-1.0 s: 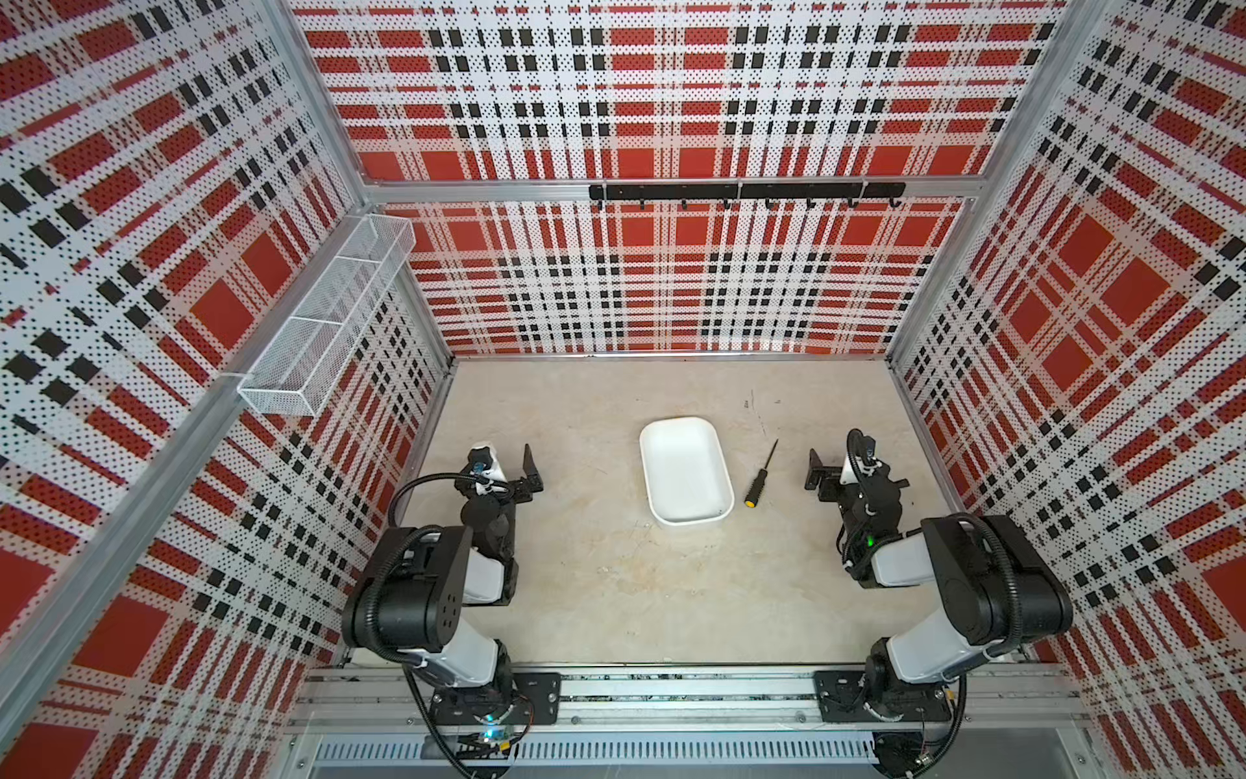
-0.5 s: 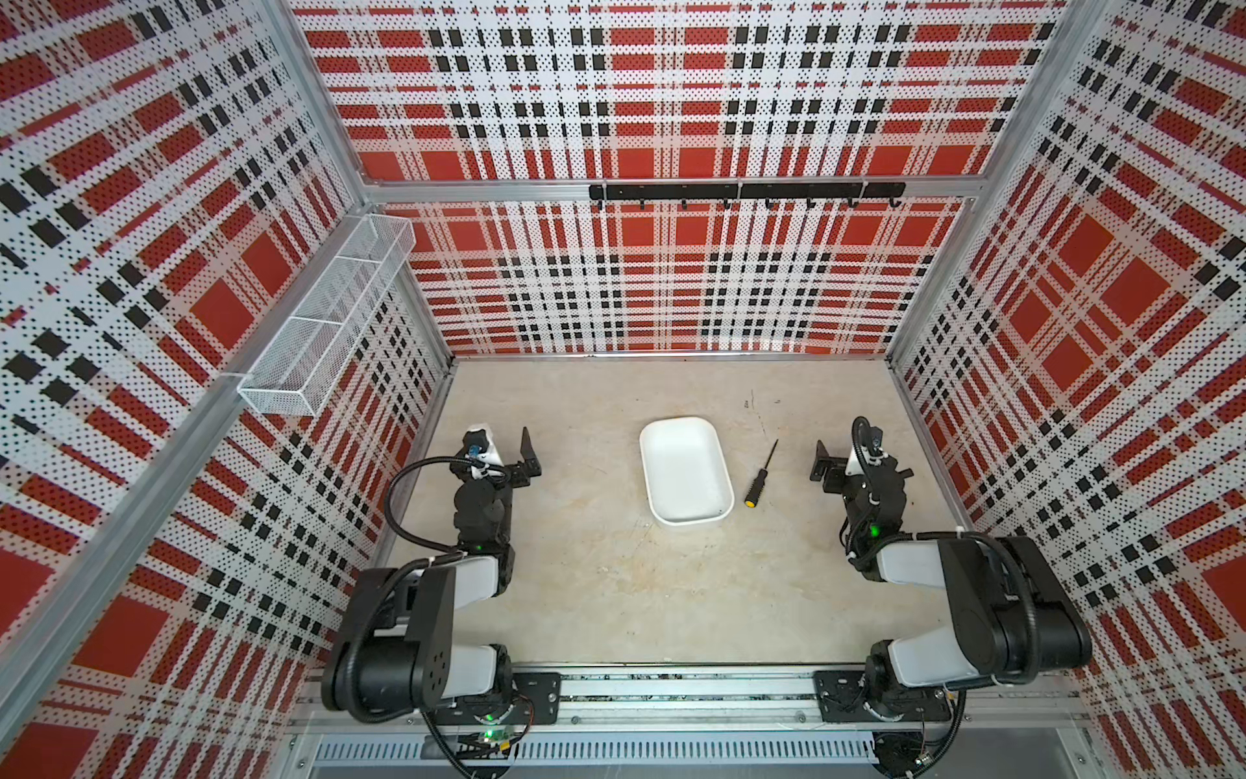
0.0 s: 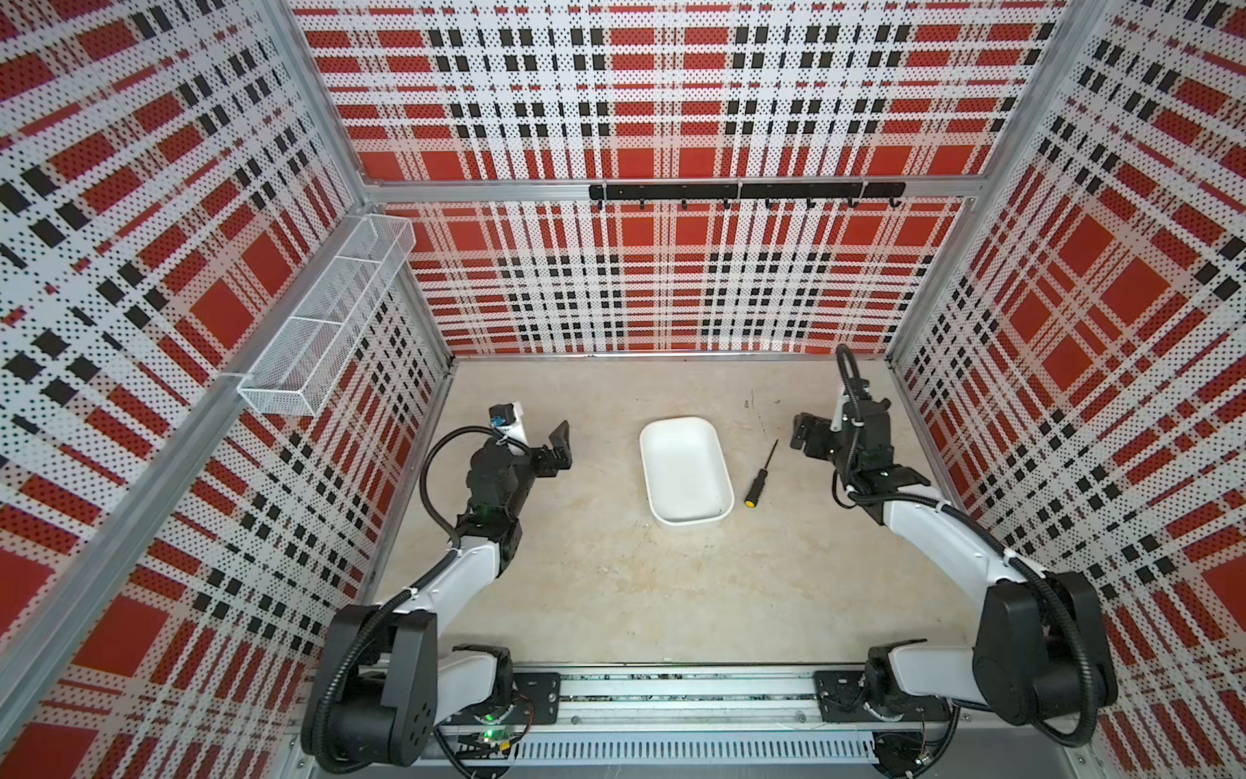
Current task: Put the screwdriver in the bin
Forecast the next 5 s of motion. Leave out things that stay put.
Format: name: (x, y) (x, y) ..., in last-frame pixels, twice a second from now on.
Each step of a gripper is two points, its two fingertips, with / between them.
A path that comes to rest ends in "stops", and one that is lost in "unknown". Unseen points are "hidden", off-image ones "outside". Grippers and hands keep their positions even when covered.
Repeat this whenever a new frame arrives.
black and yellow screwdriver: (761, 475) (761, 475) (761, 475) (759, 475) (757, 473) (749, 436) (705, 438) (680, 468) (685, 476) stops
left gripper: (532, 425)/(567, 419) (573, 440)/(596, 439) (597, 449)/(613, 454) stops
right gripper: (796, 415)/(827, 415) (753, 466)/(781, 464) (731, 484)/(769, 491) (737, 493)/(765, 496) (748, 492)/(761, 492) (745, 462)/(756, 461) (701, 463)/(713, 461) (676, 486)/(689, 486) (679, 493)/(693, 493) stops

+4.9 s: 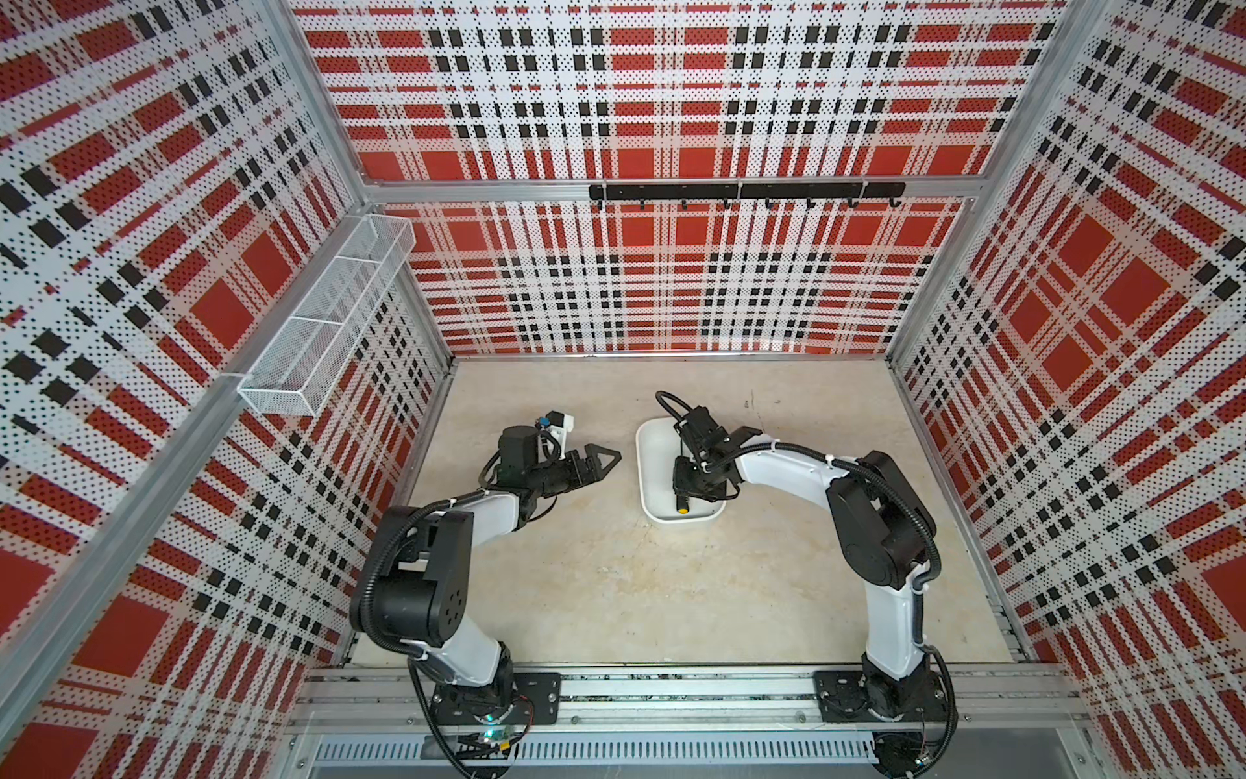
left gripper: (605, 448)/(621, 456) (594, 438)/(611, 444) (570, 431)/(592, 430) (520, 431)/(557, 426) (479, 445)/(533, 441) (473, 457)/(531, 451) (477, 458)/(533, 452) (477, 451)/(533, 445) stops
right gripper: (676, 497)/(689, 497) (676, 492)/(695, 492) (687, 487)/(707, 483) (742, 480)/(769, 477) (811, 464)/(856, 466) (836, 458)/(892, 462) (835, 452)/(892, 458) (821, 445)/(877, 449) stops

